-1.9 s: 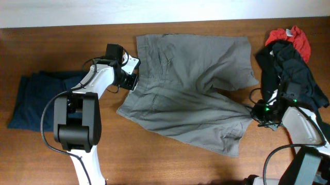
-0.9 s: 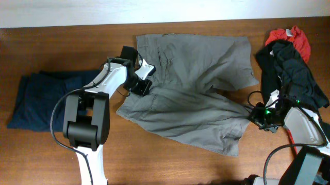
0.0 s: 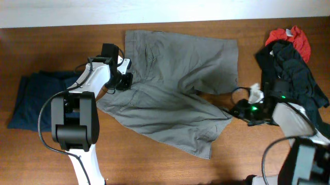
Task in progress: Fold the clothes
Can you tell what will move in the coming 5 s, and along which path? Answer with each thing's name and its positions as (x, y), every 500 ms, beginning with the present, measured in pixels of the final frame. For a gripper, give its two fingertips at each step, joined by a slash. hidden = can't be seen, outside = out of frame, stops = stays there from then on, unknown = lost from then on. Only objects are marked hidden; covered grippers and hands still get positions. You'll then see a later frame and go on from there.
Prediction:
robot's left gripper: (127, 87)/(127, 87) (127, 87)/(127, 87) (127, 87)/(127, 87) (127, 87)/(127, 87) (126, 87)/(128, 87) (124, 75)/(127, 75) (135, 84)/(139, 85) (167, 115)/(170, 116) (181, 137)/(184, 142) (174, 125)/(174, 125) (165, 137)/(165, 137)
robot's right gripper: (228, 112)/(233, 114) (238, 103)/(239, 103) (238, 104)/(247, 110) (217, 126)/(227, 129) (213, 141)/(213, 141) (209, 140)/(209, 140) (206, 131)/(216, 132) (227, 102)/(232, 105) (224, 103)/(230, 106) (223, 101)/(224, 102) (215, 103)/(217, 104)

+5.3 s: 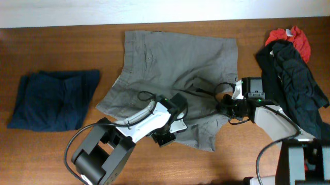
grey shorts: (173, 88) (173, 88) (173, 89) (173, 89) (170, 91) (170, 91) (170, 91) (176, 92) (183, 94) stops
robot's left gripper: (161, 141)/(161, 141) (198, 132)/(202, 139) (202, 138)/(205, 146) (205, 147)/(206, 151) (191, 158)/(191, 158) (195, 160)/(195, 160) (193, 162)/(193, 162) (190, 161)/(192, 168) (185, 128)/(191, 137) (158, 96)/(158, 96) (148, 96)/(148, 96)
robot's right gripper: (217, 107)/(219, 108) (217, 99)/(226, 104) (227, 100)/(235, 108) (225, 105)/(234, 114) (231, 112)/(232, 112) (225, 119)/(226, 120) (218, 117)/(218, 117) (233, 109)/(233, 109) (236, 99)/(242, 103) (234, 108)/(234, 108) (220, 123)/(220, 123)

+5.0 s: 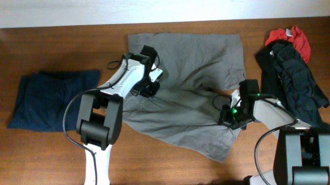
grey shorts: (183, 94) (179, 93) (176, 92) (175, 92) (178, 92) stops
robot's left gripper: (148, 96)/(148, 96) (131, 91)/(131, 91) (123, 90)/(125, 90) (134, 80)/(137, 81) (134, 99)/(136, 100) stops
robot's right gripper: (220, 123)/(220, 123) (243, 125)/(244, 126) (236, 110)/(237, 111) (235, 117)/(236, 117) (233, 112)/(236, 113) (230, 101)/(236, 104) (233, 97)/(239, 100) (231, 94)/(238, 97) (235, 103)/(240, 105) (229, 97)/(229, 97) (249, 95)/(249, 95)

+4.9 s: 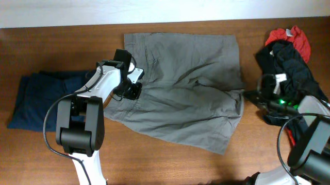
robot's left gripper: (134, 96)/(137, 97) (134, 96)/(137, 97) (133, 98)/(138, 99) (126, 79)/(132, 80) (97, 80)/(107, 80) (109, 116)/(118, 114) (112, 124)/(124, 119) (115, 118)/(115, 118) stops
robot's right gripper: (245, 94)/(245, 94) (248, 96)/(248, 96) (255, 101)/(259, 108) (241, 113)/(241, 113) (250, 94)/(259, 100) (246, 104)/(255, 110) (243, 105)/(253, 111) (242, 106)/(252, 112) (227, 123)/(237, 129) (224, 142)/(234, 150) (223, 145)/(232, 154)

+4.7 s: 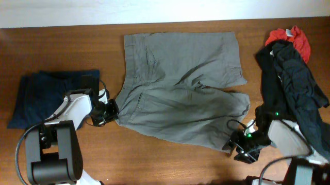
grey shorts: (183, 90) (183, 90) (183, 90) (183, 90) (181, 89) (177, 87) (170, 95) (168, 92) (161, 85) stops
robot's left gripper: (116, 118)/(116, 118) (116, 118)/(116, 118) (115, 118)/(116, 118) (115, 118)/(117, 117) (116, 120)/(116, 120) (110, 122)/(111, 122) (102, 131)/(103, 131) (103, 112)/(103, 112) (92, 95)/(92, 95) (91, 93)/(91, 93) (83, 87)/(90, 84)
robot's right gripper: (223, 149)/(234, 158) (226, 145)/(230, 149) (222, 151)/(231, 161) (223, 148)/(229, 155) (230, 144)/(230, 145) (249, 126)/(249, 126) (258, 109)/(258, 109) (232, 60)/(232, 60) (216, 48)/(216, 48) (208, 48)/(208, 49) (210, 45)/(212, 46)

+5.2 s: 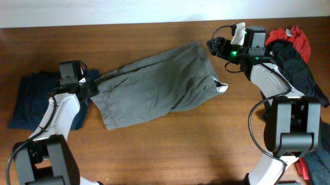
grey shorts: (158, 86) (158, 86) (158, 86) (162, 85) (171, 86) (179, 90) stops
robot's left gripper: (81, 90)/(91, 86) (83, 77)/(83, 77) (97, 78)/(101, 78) (103, 78)/(109, 78) (101, 77)/(109, 77) (99, 77)/(108, 77) stops
robot's right gripper: (208, 43)/(219, 47) (211, 55)/(220, 61) (203, 62)/(205, 62) (195, 68)/(199, 69) (227, 91)/(228, 91) (228, 62)/(238, 66) (223, 63)/(235, 66) (222, 67)/(225, 68) (224, 64)/(232, 67) (220, 63)/(229, 65) (221, 63)/(229, 65)

